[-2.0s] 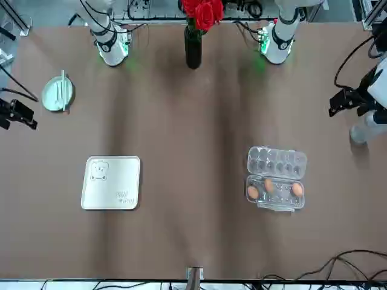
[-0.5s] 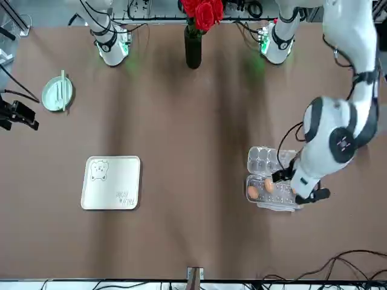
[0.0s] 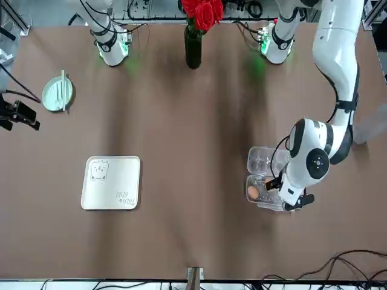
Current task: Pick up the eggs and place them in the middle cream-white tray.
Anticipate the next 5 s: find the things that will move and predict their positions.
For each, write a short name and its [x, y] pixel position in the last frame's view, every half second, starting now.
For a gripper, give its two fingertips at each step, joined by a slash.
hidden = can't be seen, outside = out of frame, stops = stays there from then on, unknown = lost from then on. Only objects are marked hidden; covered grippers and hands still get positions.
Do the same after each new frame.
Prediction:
brown egg: [269, 185] hidden hidden hidden [203, 168] [194, 166] [180, 162] stops
left gripper: [38, 129]/[39, 124] [47, 131]/[49, 125] [54, 131]/[56, 125] [57, 132]/[59, 126] [67, 134]/[69, 128] [82, 141]/[83, 135] [100, 151]/[100, 144] [112, 153]/[111, 146] [138, 152]/[138, 145] [166, 157]/[165, 148] [173, 160]/[173, 150]
right gripper: [266, 183]/[269, 191] [264, 182]/[268, 191] [266, 181]/[271, 189] [270, 184]/[275, 192] [219, 170]/[226, 178] [189, 162]/[198, 170] [175, 158]/[184, 166] [174, 161]/[188, 168] [208, 179]/[223, 186] [250, 193]/[263, 201] [250, 193]/[263, 201]

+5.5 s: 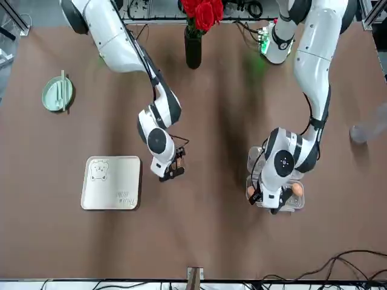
brown egg: [178, 161] hidden hidden [177, 162] hidden hidden hidden hidden [83, 176] [85, 182] [88, 189]
brown egg: [253, 192] [253, 192] [253, 192] hidden hidden hidden hidden hidden [188, 173] [178, 169] [179, 170]
left gripper: [180, 164]/[181, 152] [181, 164]/[182, 153] [181, 165]/[182, 154] [179, 165]/[180, 156] [178, 165]/[180, 155] [175, 163]/[177, 155] [165, 166]/[168, 157] [127, 179]/[129, 170] [83, 181]/[86, 172] [85, 187]/[88, 177] [89, 194]/[90, 184]
right gripper: [250, 193]/[262, 200] [250, 191]/[261, 198] [253, 189]/[262, 196] [261, 188]/[270, 194] [265, 187]/[273, 193] [265, 187]/[274, 194] [264, 188]/[272, 194] [244, 184]/[253, 190] [183, 172]/[193, 175] [174, 169]/[184, 171] [174, 170]/[184, 172]

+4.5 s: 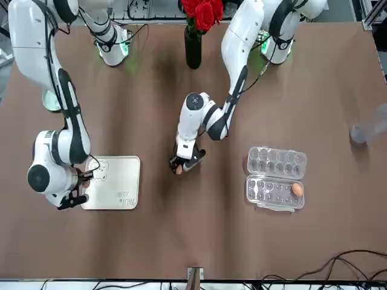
brown egg: [85, 182] [88, 189] [88, 190] [89, 190] hidden [91, 187] stops
brown egg: [178, 169] [179, 170] [167, 180] [162, 185] [163, 184] [167, 180] [168, 178] [168, 178] [168, 179] hidden hidden
left gripper: [85, 187]/[88, 177] [89, 194]/[90, 184] [89, 195]/[90, 184] [90, 196]/[92, 182] [100, 190]/[103, 177] [134, 180]/[138, 168] [163, 175]/[166, 162] [170, 176]/[173, 164] [169, 181]/[174, 169] [168, 181]/[172, 170] [166, 180]/[169, 170]
right gripper: [174, 169]/[184, 171] [174, 170]/[184, 172] [173, 173]/[187, 172] [202, 186]/[220, 186] [252, 195]/[270, 198] [287, 197]/[302, 197] [299, 199]/[312, 195] [299, 199]/[311, 193] [294, 196]/[305, 191] [290, 194]/[300, 190] [285, 192]/[296, 189]

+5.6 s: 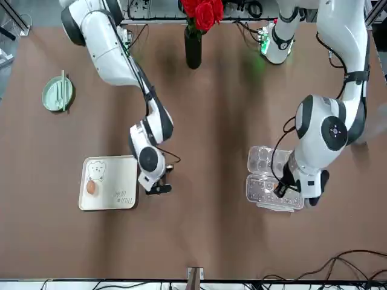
brown egg: hidden hidden hidden [213, 177] [189, 175] [182, 170] [179, 168] stops
left gripper: [163, 178]/[166, 169] [133, 180]/[136, 171] [102, 183]/[105, 175] [101, 186]/[105, 178] [102, 190]/[106, 182] [104, 191]/[109, 184] [105, 192]/[111, 183] [114, 189]/[120, 179] [129, 184]/[134, 174] [145, 179]/[151, 169] [167, 174]/[171, 163]
right gripper: [280, 190]/[290, 187] [262, 186]/[272, 183] [238, 181]/[248, 179] [208, 178]/[218, 178] [184, 174]/[194, 175] [177, 169]/[187, 170] [174, 168]/[185, 168] [173, 171]/[188, 170] [185, 181]/[204, 180] [212, 191]/[234, 191] [271, 173]/[289, 176]

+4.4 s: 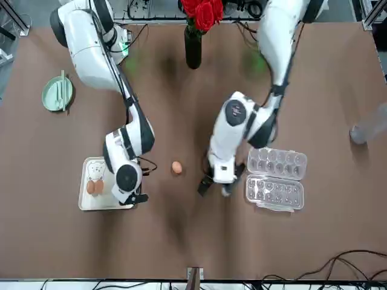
left gripper: [140, 181]/[146, 170] [165, 175]/[170, 164] [173, 173]/[177, 161] [175, 171]/[180, 159] [169, 172]/[181, 163] stops
right gripper: [201, 193]/[223, 192] [257, 184]/[279, 187] [325, 129]/[327, 135] [328, 112]/[330, 118] [319, 109]/[321, 115] [312, 121]/[314, 126] [313, 120]/[314, 125] [313, 121]/[314, 127] [313, 124]/[314, 129] [313, 128]/[315, 134] [315, 128]/[317, 134]

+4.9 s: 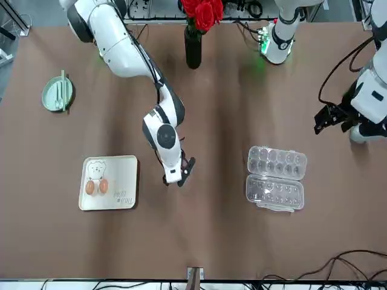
left gripper: [169, 173]/[181, 164] [171, 172]/[182, 164] [171, 171]/[182, 164] [172, 171]/[182, 164] [169, 171]/[178, 165] [151, 173]/[159, 167] [132, 177]/[140, 171] [123, 184]/[131, 177] [119, 187]/[126, 179] [117, 188]/[125, 180] [115, 189]/[124, 180]
right gripper: [314, 128]/[316, 134] [316, 126]/[319, 132] [322, 124]/[324, 130] [322, 126]/[324, 132] [327, 126]/[329, 132] [331, 124]/[333, 130] stops

